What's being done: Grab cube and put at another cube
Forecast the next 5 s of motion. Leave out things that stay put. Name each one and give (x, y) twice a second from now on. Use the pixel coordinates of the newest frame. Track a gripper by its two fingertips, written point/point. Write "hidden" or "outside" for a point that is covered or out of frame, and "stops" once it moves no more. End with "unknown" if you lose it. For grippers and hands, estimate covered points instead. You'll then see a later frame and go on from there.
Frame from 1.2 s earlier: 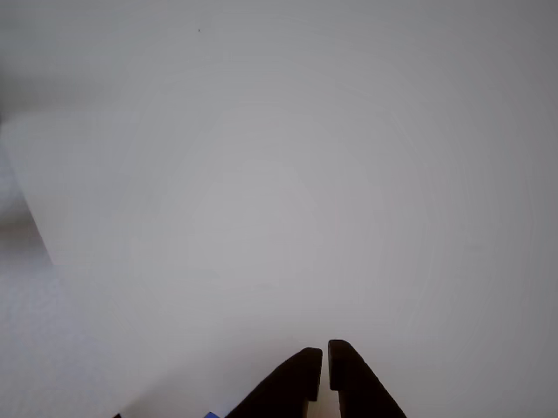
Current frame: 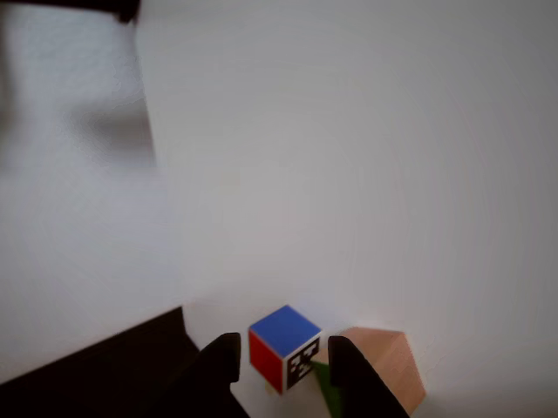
wooden cube with green top: (368, 380) (311, 326) (258, 302) (232, 293) (203, 306) (202, 356) (239, 368) (241, 364) stops
black robot gripper: (235, 334)/(335, 338) (176, 336)/(336, 337) (139, 340)/(337, 337) (117, 344)/(337, 337) (102, 348)/(337, 337) (102, 349)/(337, 337) (131, 344)/(339, 336) stops

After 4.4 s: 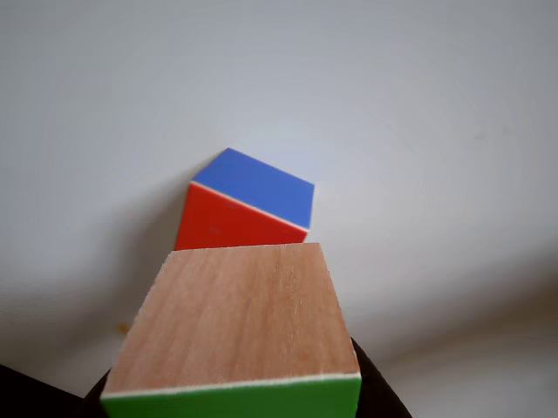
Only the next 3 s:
wooden cube with green top: (241, 362) (240, 362) (237, 354) (222, 292) (224, 254) (265, 356) (164, 411)
black robot gripper: (135, 343)/(341, 334) (135, 343)/(341, 334) (126, 342)/(342, 333) (99, 344)/(340, 333) (81, 351)/(336, 335) (90, 351)/(336, 337) (237, 348)/(334, 340)

